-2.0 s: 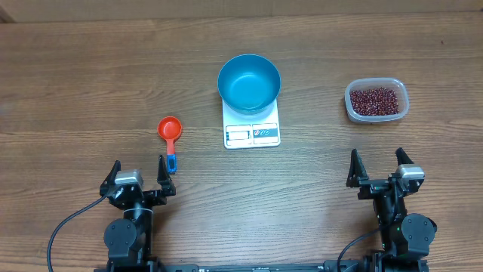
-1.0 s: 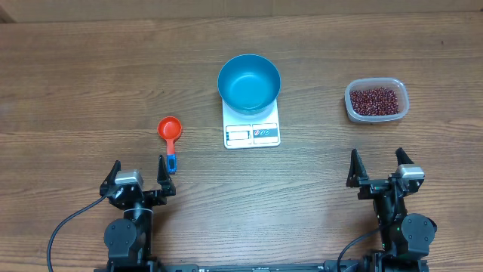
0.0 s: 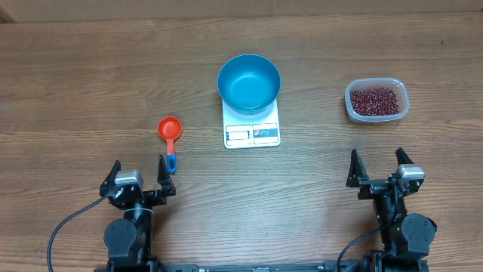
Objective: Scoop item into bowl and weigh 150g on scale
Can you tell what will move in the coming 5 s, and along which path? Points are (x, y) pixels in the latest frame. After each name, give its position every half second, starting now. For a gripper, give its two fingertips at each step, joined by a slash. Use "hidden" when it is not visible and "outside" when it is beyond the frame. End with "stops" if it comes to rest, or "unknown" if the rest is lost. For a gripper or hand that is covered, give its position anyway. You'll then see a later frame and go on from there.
robot's left gripper: (121, 162)/(161, 157) (121, 162)/(161, 157) (121, 162)/(161, 157) (122, 162)/(162, 158) (116, 164)/(158, 160) (112, 152)/(156, 147) (111, 139)/(155, 136) (118, 139)/(160, 136) (118, 145)/(158, 141) (124, 149)/(161, 145) (127, 149)/(164, 143)

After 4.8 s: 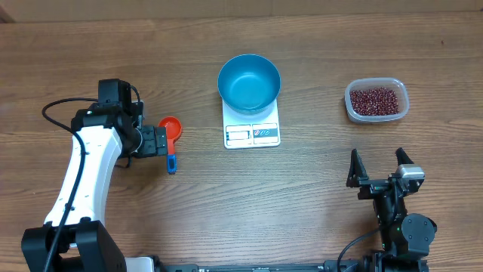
robot's left gripper: (126, 152)/(163, 147) (127, 143)/(164, 138) (129, 143)/(165, 137) (131, 144)/(165, 137) (133, 142)/(167, 135) (132, 141)/(166, 134) (132, 139)/(166, 132) (132, 137)/(166, 129) stops

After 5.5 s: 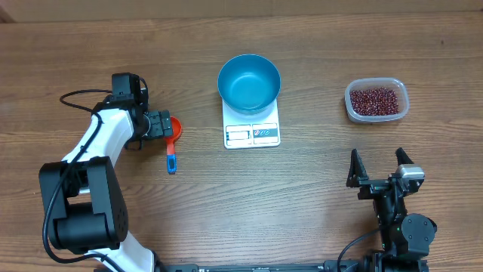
red scoop with blue handle tip: (170, 141) (170, 141) (170, 141) (170, 141) (170, 141) (168, 142) (165, 143) (162, 144) (155, 139) (153, 142) (162, 150)
robot's left gripper: (134, 135)/(167, 128) (134, 135)/(167, 128) (134, 134)/(167, 127) (134, 134)/(167, 127) (136, 137)/(168, 130) (141, 136)/(164, 131) (152, 131)/(152, 131) (152, 135)/(152, 135) (136, 116)/(136, 116) (134, 144)/(134, 144) (143, 154)/(143, 154)

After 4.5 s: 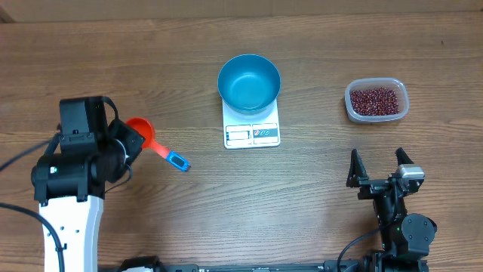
red scoop with blue handle tip: (153, 142) (162, 150) (169, 156) (177, 158) (181, 157) (180, 156) (185, 152) (195, 146) (206, 139) (226, 143) (243, 144)
robot's left gripper: (134, 144)/(134, 144) (143, 154)/(143, 154) (145, 168)/(145, 168) (162, 170)/(162, 170) (162, 170)/(162, 170) (162, 170)/(162, 169) (164, 170)/(164, 169) (182, 161)/(182, 161) (195, 151)/(195, 151) (216, 156)/(216, 156) (229, 158)/(229, 157)
robot's right gripper: (355, 152)/(396, 150) (355, 152)/(396, 150) (355, 152)/(396, 150) (355, 152)/(396, 150) (351, 152)/(392, 147) (352, 154)/(392, 149) (329, 161)/(358, 143) (322, 172)/(333, 153) (316, 139)/(319, 157) (277, 141)/(285, 151) (266, 147)/(275, 153)

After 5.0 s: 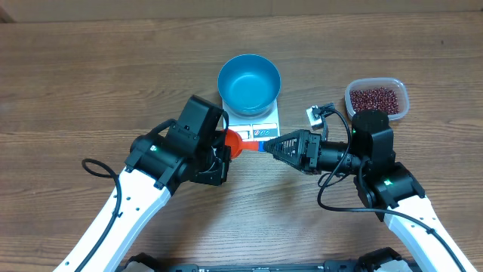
red scoop with blue handle tip: (243, 144) (253, 142) (261, 140) (263, 139) (264, 139) (264, 139) (265, 138) (265, 137) (265, 137) (265, 137) (268, 134)
robot's left gripper: (229, 158)/(229, 157) (242, 156)/(242, 155) (247, 153)/(247, 153) (248, 153)/(248, 153) (249, 152)/(249, 152) (249, 153)/(249, 153) (249, 153)/(249, 152) (251, 150)/(251, 150) (251, 150)/(251, 150) (251, 166)/(254, 137) (250, 172)/(256, 131)
robot's right gripper: (266, 147)/(275, 153) (267, 148)/(274, 152) (268, 147)/(274, 151) (270, 148)/(273, 150) (270, 147)/(273, 149) (273, 140)/(277, 143) (274, 137)/(279, 140) (272, 137)/(276, 139) stops

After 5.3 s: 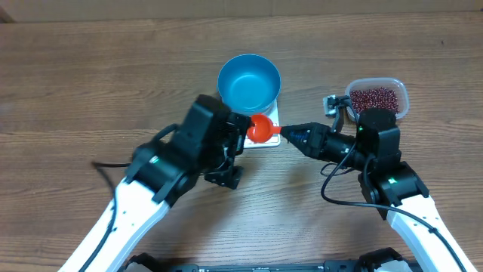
red scoop with blue handle tip: (273, 129) (298, 122) (332, 105) (358, 110) (370, 110) stops
robot's left gripper: (241, 166)/(250, 124) (223, 157)/(250, 129) (203, 170)/(240, 158) (214, 157)/(214, 157) (252, 152)/(252, 152) (264, 148)/(264, 149) (261, 140)/(261, 140) stops
robot's right gripper: (285, 130)/(285, 130) (307, 124)/(307, 124) (339, 109)/(339, 109) (369, 113)/(370, 113) (373, 113)/(373, 113) stops

